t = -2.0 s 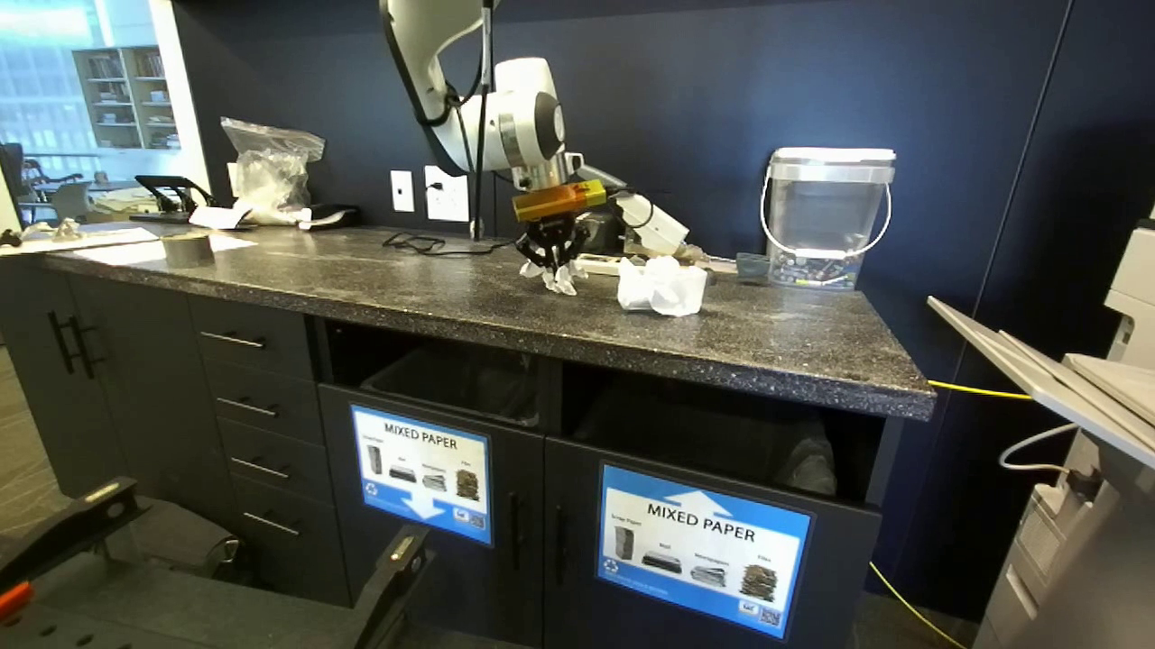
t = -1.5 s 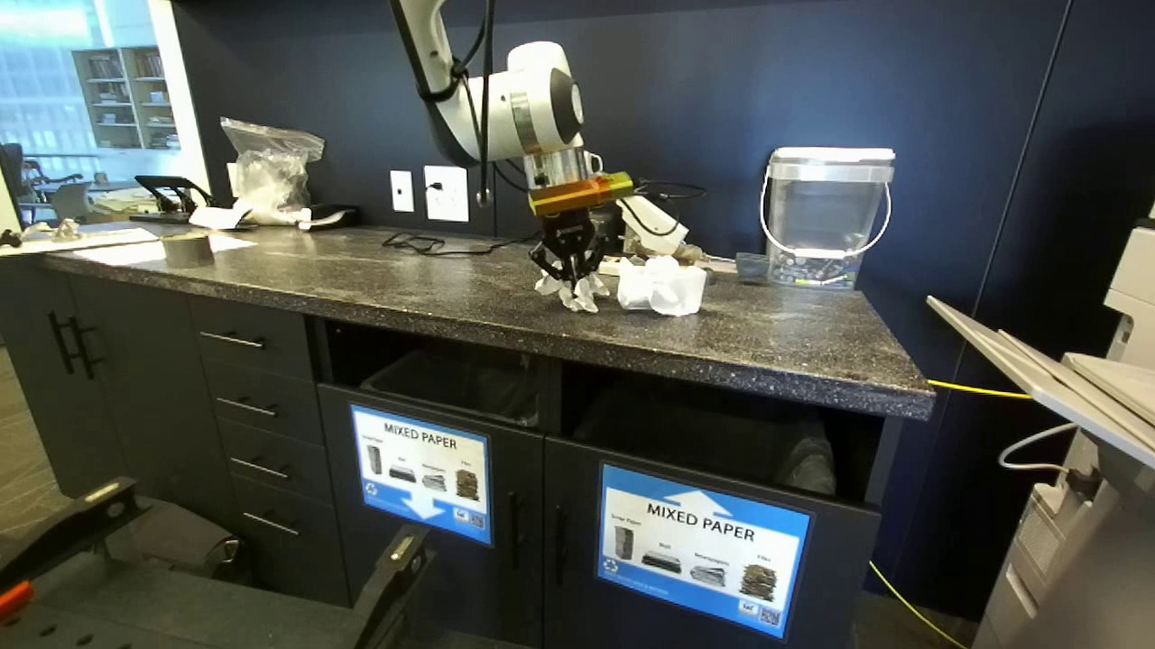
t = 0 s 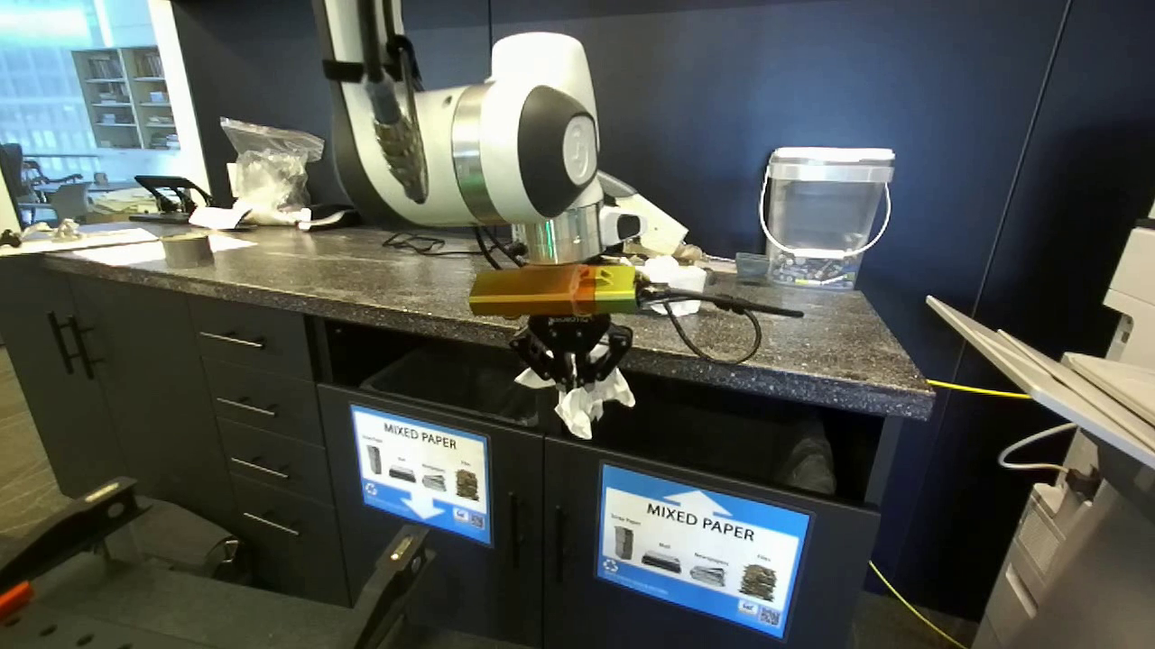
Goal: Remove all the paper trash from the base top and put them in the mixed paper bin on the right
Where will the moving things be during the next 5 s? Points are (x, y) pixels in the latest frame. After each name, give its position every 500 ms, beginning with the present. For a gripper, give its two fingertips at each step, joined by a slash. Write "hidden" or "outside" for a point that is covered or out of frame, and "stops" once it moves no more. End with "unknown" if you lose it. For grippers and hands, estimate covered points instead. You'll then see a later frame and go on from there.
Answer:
small crumpled white paper: (579, 397) (589, 420) (603, 423) (616, 422) (624, 425) (631, 424) (638, 422) hidden hidden hidden hidden
gripper: (583, 406)/(577, 406) (588, 425)/(582, 425) (592, 436)/(588, 435) (603, 439)/(599, 438) (617, 434)/(613, 433) (623, 426)/(619, 425) (632, 434)/(621, 430) (652, 436)/(615, 423) (666, 427)/(616, 418) (631, 417)/(576, 420) (615, 385)/(553, 396)

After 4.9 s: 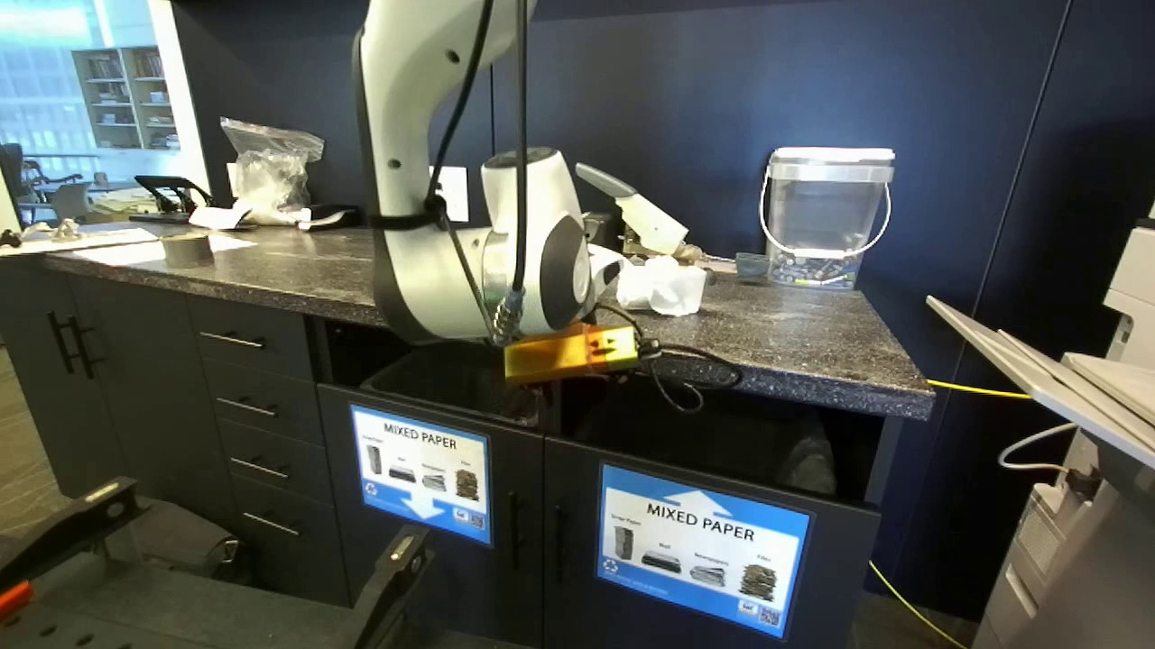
gripper: (613, 392)/(552, 402) (641, 317)/(575, 329) (656, 271)/(591, 272) (672, 254)/(613, 249) (671, 271)/(617, 260) (671, 275)/(620, 261) (671, 282)/(622, 267) (667, 291)/(619, 277) (661, 297)/(617, 284) (649, 294)/(629, 289) (642, 295)/(634, 293)

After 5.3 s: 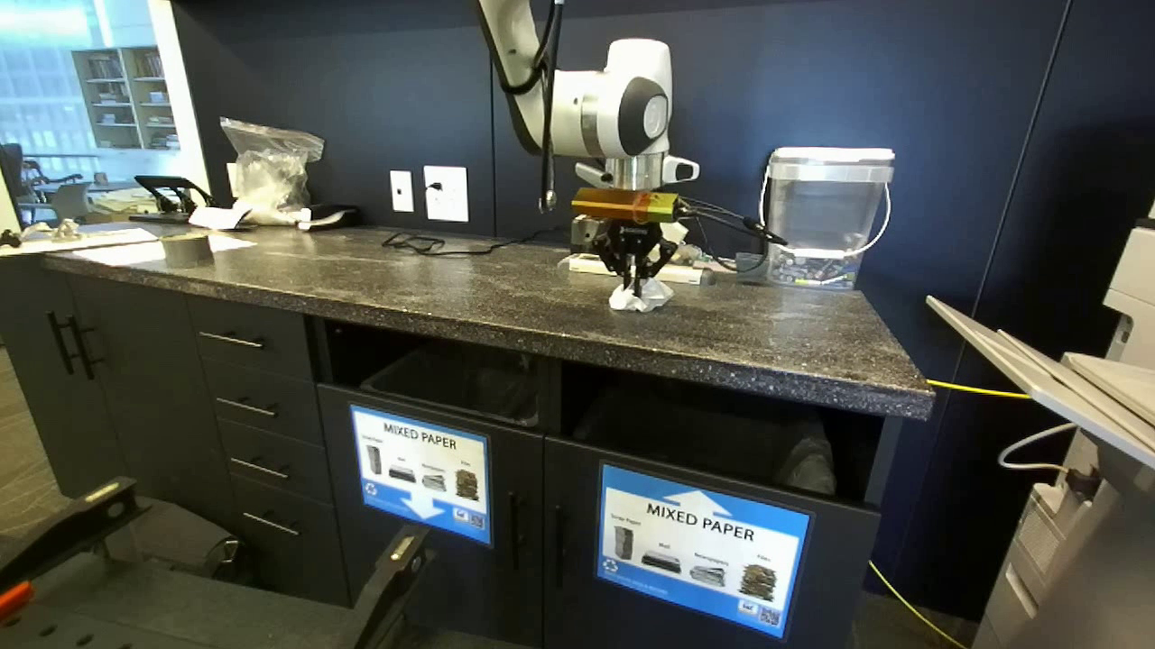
large crumpled white paper: (639, 292) (637, 306) (632, 336) (627, 370) (622, 403) (611, 416) (615, 414) (624, 416) (638, 421) (652, 427) hidden
gripper: (640, 298)/(632, 297) (641, 309)/(631, 310) (637, 337)/(627, 337) (625, 391)/(613, 391) (616, 412)/(605, 411) (591, 433)/(581, 429) (601, 426)/(592, 422) (609, 425)/(602, 422) (629, 431)/(622, 428) (646, 432)/(632, 425) (653, 435)/(612, 417)

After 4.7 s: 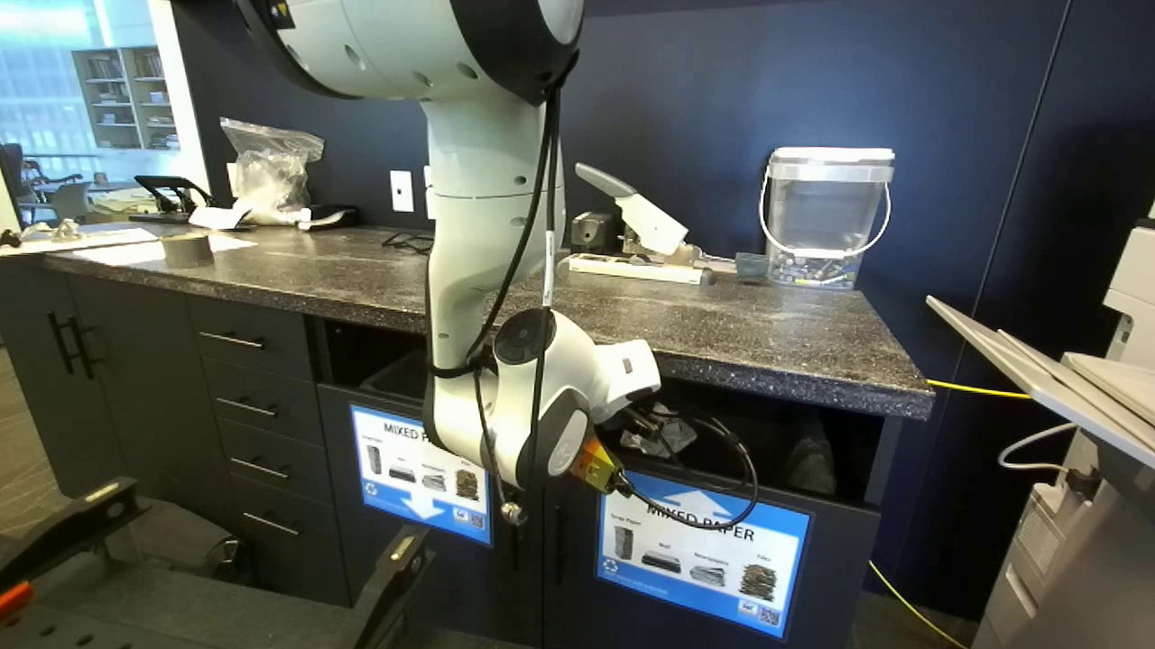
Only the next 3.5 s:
gripper: (650, 433)/(627, 422) (655, 434)/(608, 415) (656, 429)/(604, 419) (631, 406)/(572, 405) (613, 372)/(542, 376) (603, 297)/(518, 297) (588, 130)/(480, 139) outside

